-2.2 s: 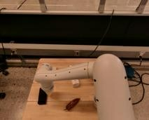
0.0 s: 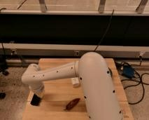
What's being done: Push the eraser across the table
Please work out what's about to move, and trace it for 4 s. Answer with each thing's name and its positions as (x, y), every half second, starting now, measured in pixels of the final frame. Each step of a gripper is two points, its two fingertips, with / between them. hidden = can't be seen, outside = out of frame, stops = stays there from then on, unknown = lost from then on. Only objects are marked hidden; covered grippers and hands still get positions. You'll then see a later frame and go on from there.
black eraser: (37, 98) (37, 98) (36, 98) (36, 98) (35, 98) (33, 98) (32, 98) (30, 98) hidden
robot's right gripper: (40, 99)/(39, 98) (39, 99)/(38, 99) (39, 99)/(38, 99) (38, 100)/(37, 99) (38, 99)/(37, 99) (36, 99)/(35, 99) (35, 99)/(34, 99) (34, 99)/(32, 99) (25, 100)/(24, 100)

